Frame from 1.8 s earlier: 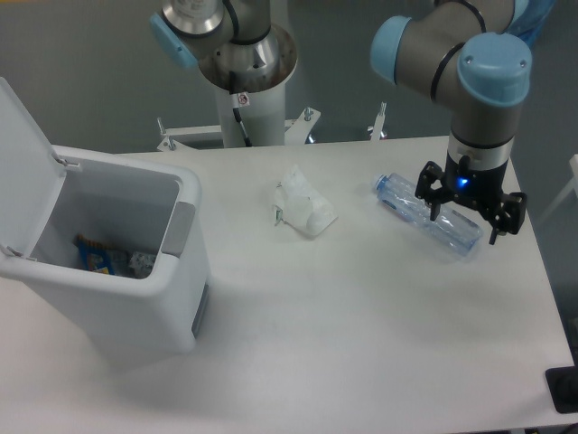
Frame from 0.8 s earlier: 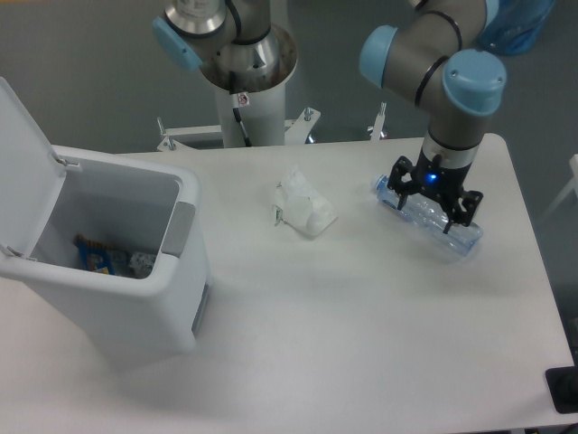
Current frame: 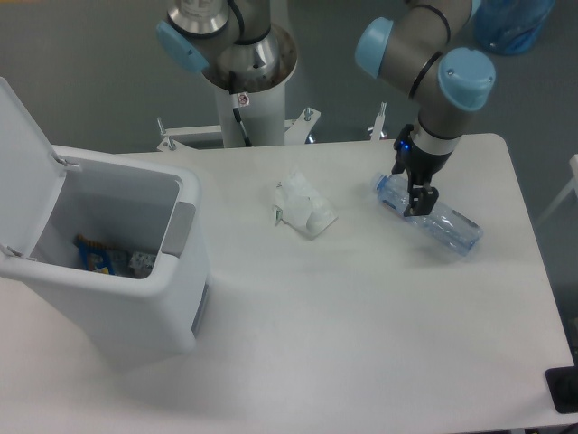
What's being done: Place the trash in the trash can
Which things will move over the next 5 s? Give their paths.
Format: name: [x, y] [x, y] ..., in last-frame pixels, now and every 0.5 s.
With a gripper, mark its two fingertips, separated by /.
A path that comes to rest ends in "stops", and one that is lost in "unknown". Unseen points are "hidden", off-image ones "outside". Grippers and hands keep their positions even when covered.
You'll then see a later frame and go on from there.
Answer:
clear plastic bottle: [429, 215] [429, 215] [429, 215] [431, 214] [432, 214] [420, 229] [408, 245] [366, 263] [287, 258] [210, 214] [141, 186]
gripper: [409, 212]/[400, 172] [406, 201]/[403, 161] [401, 201]/[401, 161] [399, 210]/[399, 171] [394, 225]/[390, 198] [405, 237]/[397, 215] [401, 262]/[382, 243] [366, 289]/[334, 272] [317, 282]/[275, 262] [213, 227]/[173, 189] [161, 178]/[124, 134]

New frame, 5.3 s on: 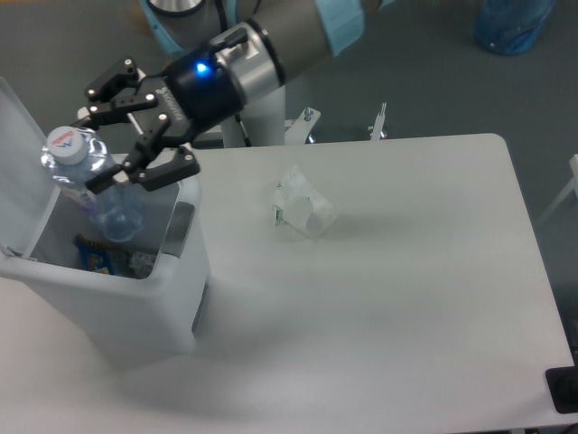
clear plastic bottle: [95, 184] [109, 227] [112, 242] [102, 238] stops
crumpled white plastic wrapper: [303, 204] [303, 204] [303, 204] [303, 204] [303, 204] [303, 204] [303, 204] [303, 204] [303, 204] [305, 207] [311, 215]
gripper: [90, 186]/[67, 148] [91, 205]/[70, 165] [106, 220]/[79, 164] [196, 202]/[151, 151] [292, 228]/[239, 194] [317, 219]/[275, 193] [311, 197]/[273, 174] [315, 189]/[278, 167] [319, 199]/[281, 178] [302, 212]/[283, 201] [293, 222]/[293, 222]

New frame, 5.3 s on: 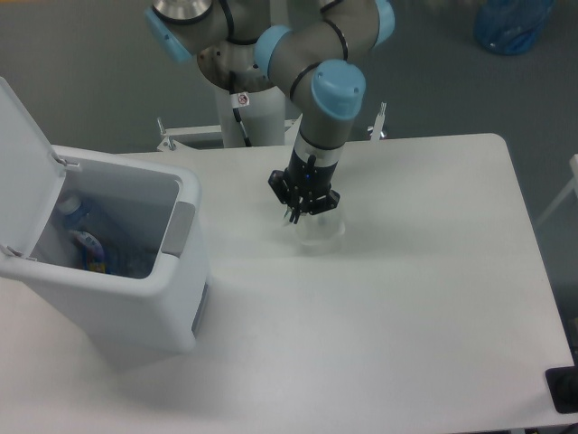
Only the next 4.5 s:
crumpled white plastic wrapper: [315, 220] [322, 221] [330, 216] [317, 202] [227, 214] [151, 204] [119, 226] hidden hidden hidden
gripper: [295, 220]/[295, 220] [301, 216]/[301, 216] [313, 210]/[313, 210] [315, 193]/[315, 193] [219, 201]/[219, 201] [130, 187]/[127, 185] [118, 211]/[54, 164] [120, 215]/[55, 168] [209, 236]/[148, 208] [338, 221]/[277, 204]

